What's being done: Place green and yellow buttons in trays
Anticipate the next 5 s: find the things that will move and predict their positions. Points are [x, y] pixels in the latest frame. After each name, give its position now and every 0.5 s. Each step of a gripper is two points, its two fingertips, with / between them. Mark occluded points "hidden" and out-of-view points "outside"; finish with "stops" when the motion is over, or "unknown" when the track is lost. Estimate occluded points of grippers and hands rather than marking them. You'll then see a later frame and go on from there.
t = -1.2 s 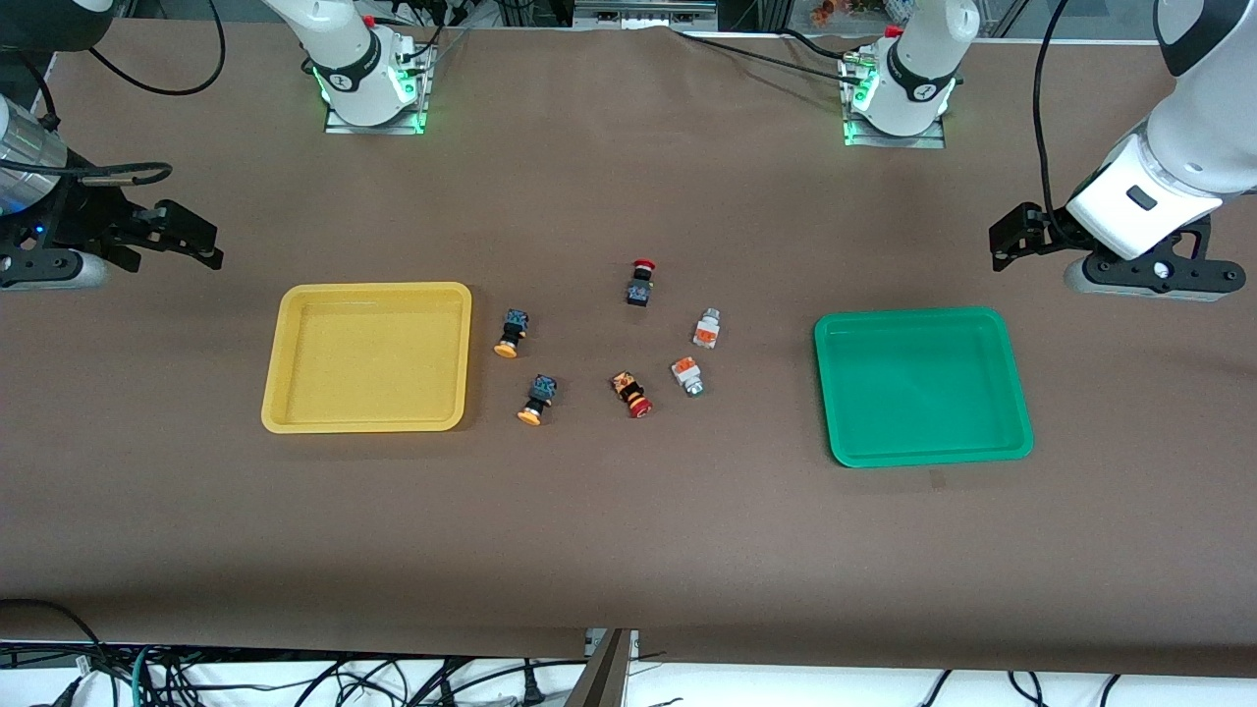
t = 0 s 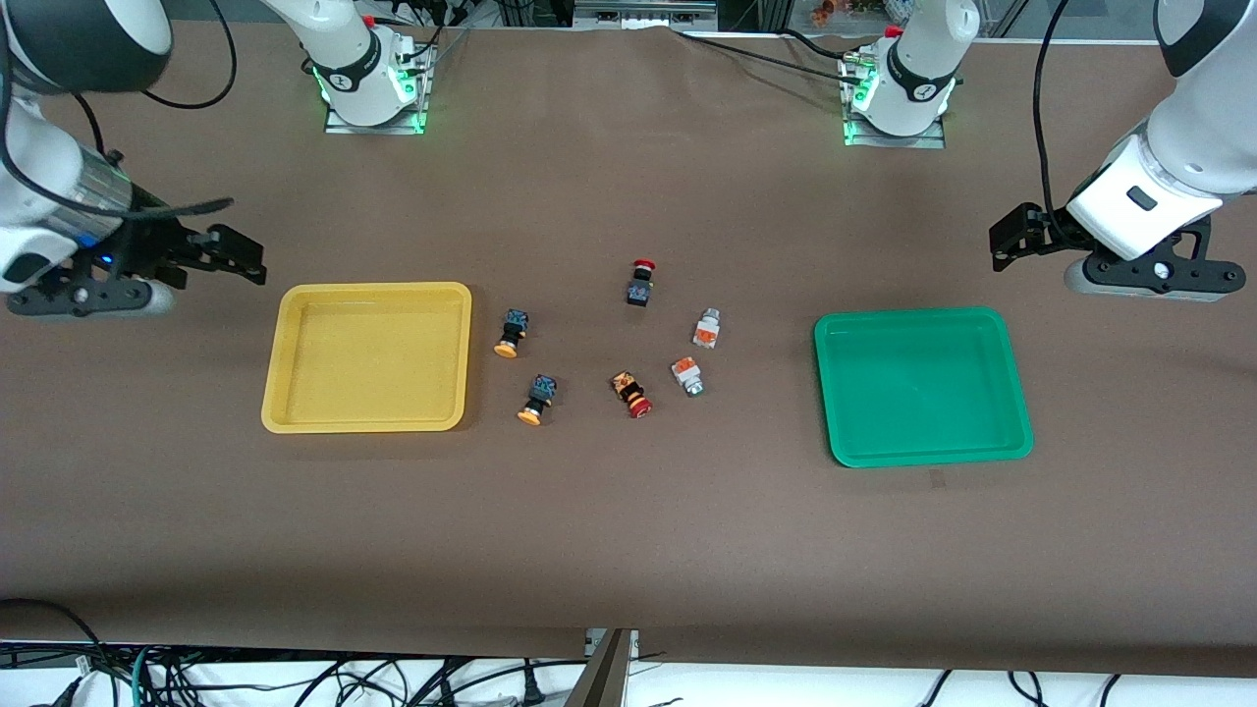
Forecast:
yellow-capped black button: [511, 334] [511, 334] [511, 334] [511, 334] [511, 334] [511, 334] [507, 334] [406, 348] hidden hidden hidden
white and orange button with green cap: [687, 375] [687, 375] [687, 375] [687, 375] hidden hidden hidden hidden hidden hidden [860, 385]
robot's left gripper: [997, 265]/[1078, 271] [937, 261]/[1010, 271] [799, 342]/[860, 349] [685, 375]/[737, 365] [662, 382]/[710, 368] [664, 376]/[694, 367] [705, 376]/[727, 370] [854, 383]/[879, 384] [847, 375]/[872, 378] [780, 360]/[835, 368] [678, 324]/[727, 333]
robot's right gripper: [189, 283]/[262, 279] [232, 300]/[301, 294] [335, 309]/[398, 306] [457, 300]/[509, 309] [502, 306]/[549, 317] [499, 315]/[543, 326] [510, 323]/[530, 328] [414, 332]/[437, 333] [334, 341]/[357, 340] [338, 347]/[384, 345] [443, 349]/[486, 358]

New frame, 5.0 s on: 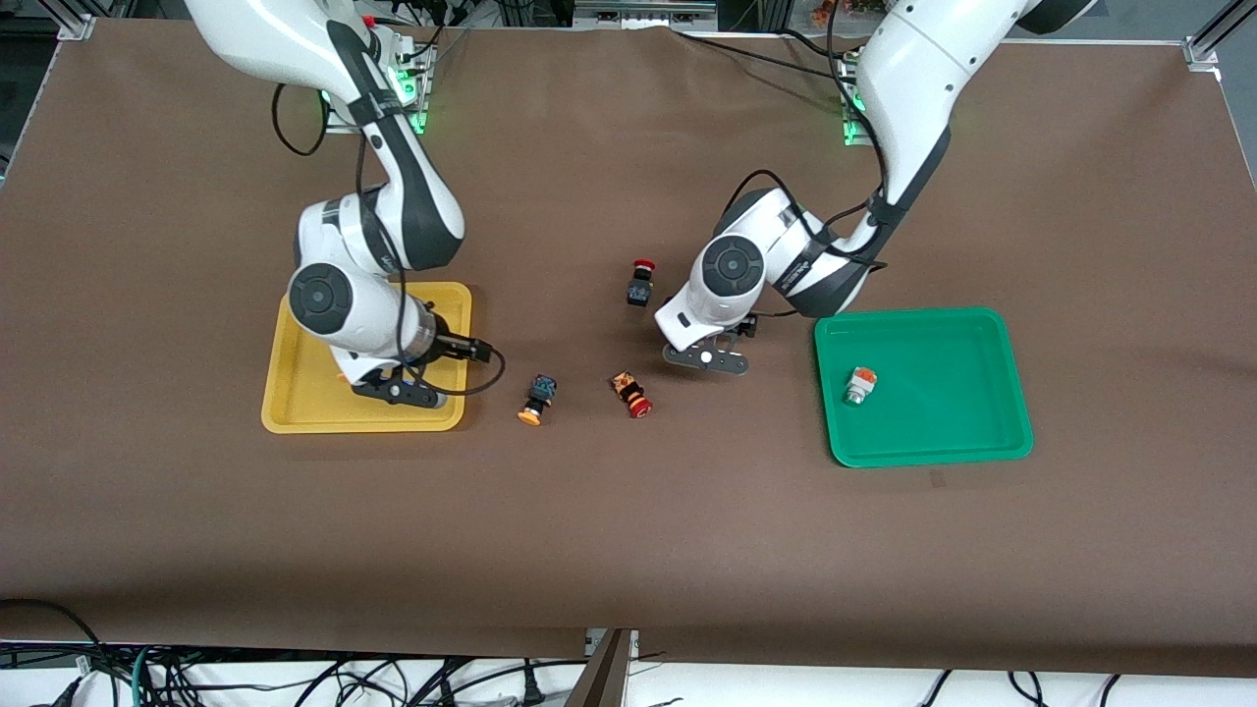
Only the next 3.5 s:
yellow-capped black button: [536, 401] [536, 401] [536, 401] [499, 389] [437, 370] [415, 364] stops
robot's left gripper: [680, 324]/[730, 333] [689, 333]/[724, 339] [736, 343]/[758, 348] [895, 377]/[918, 388] [914, 395]/[941, 410] [923, 355]/[983, 382] [1032, 270]/[1117, 286] [1057, 239]/[1142, 249]
robot's right gripper: [436, 348]/[480, 356] [518, 374]/[557, 389] [532, 382]/[570, 395] [499, 381]/[520, 385] [412, 358]/[435, 360] [390, 356]/[436, 358] [333, 311]/[394, 305] [266, 260]/[334, 250]

